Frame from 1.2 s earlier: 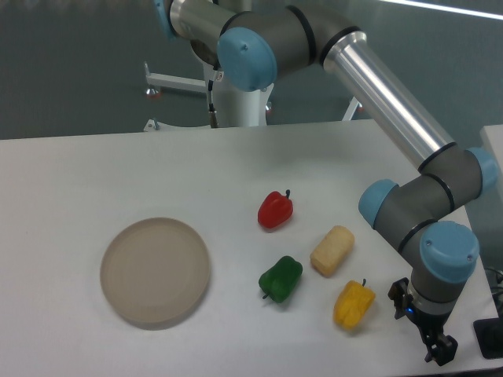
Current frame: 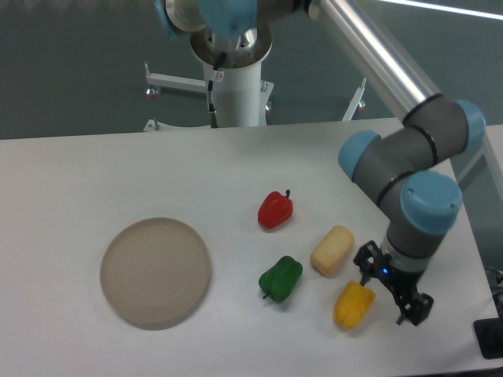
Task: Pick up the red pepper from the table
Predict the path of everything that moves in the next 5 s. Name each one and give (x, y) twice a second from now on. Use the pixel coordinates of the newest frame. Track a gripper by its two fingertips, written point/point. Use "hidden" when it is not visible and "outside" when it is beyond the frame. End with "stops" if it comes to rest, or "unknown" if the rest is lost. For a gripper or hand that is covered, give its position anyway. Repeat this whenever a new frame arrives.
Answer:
red pepper: (275, 210) (275, 210) (275, 210) (275, 210) (275, 210) (275, 210) (275, 210) (276, 210) (282, 212) (306, 215) (333, 220)
gripper: (402, 321)/(367, 284) (361, 265)/(327, 233) (307, 226)/(278, 196) (296, 221)/(267, 194) (292, 217)/(264, 189) (289, 217)/(260, 192) (288, 220)/(260, 195) (288, 219)/(263, 198) (291, 217)/(272, 201) (314, 223)/(295, 207) (350, 232)/(329, 214)

